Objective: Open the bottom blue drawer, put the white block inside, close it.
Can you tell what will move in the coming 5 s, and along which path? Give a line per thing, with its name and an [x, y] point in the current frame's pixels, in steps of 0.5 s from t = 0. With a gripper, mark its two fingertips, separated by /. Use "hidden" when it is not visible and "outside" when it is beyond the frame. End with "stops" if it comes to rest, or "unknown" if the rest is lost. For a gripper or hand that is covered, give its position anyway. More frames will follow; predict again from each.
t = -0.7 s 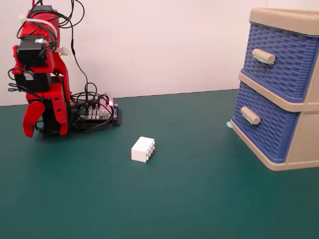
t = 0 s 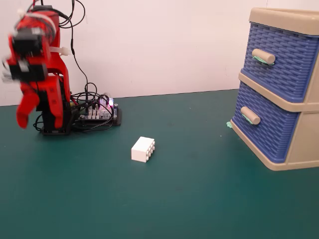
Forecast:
white block: [143, 149] [143, 149] [143, 149] [143, 149] [143, 149] [142, 149] [142, 149] [142, 149] [142, 149] [142, 149] [144, 137]
blue drawer with beige handle: [292, 119] [292, 119] [292, 119] [292, 119] [289, 119] [273, 120] [257, 120] [248, 121] [241, 121] stops
red robot gripper: [23, 127]/[58, 127] [116, 121]/[143, 108] [196, 117]/[214, 93] [225, 126]/[231, 98] [242, 132]/[245, 105] [225, 130]/[229, 109] [208, 128]/[214, 114] [164, 125]/[182, 116] [114, 121]/[147, 117] [123, 151]/[156, 152] [133, 139]/[156, 136]

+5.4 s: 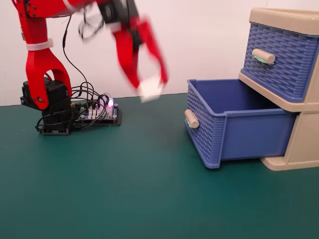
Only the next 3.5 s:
white block: [151, 89] [205, 45] hidden hidden hidden hidden hidden hidden
blue drawer with beige handle: [241, 121] [241, 121] [241, 121] [247, 121] [270, 120] [292, 119] stops
red robot gripper: [138, 90]/[165, 83] [199, 67]/[220, 51] [179, 85]/[206, 76] [153, 96]/[184, 93] [195, 117]/[222, 110] [192, 113]/[220, 102] [102, 85]/[137, 84] [38, 120]/[72, 120]

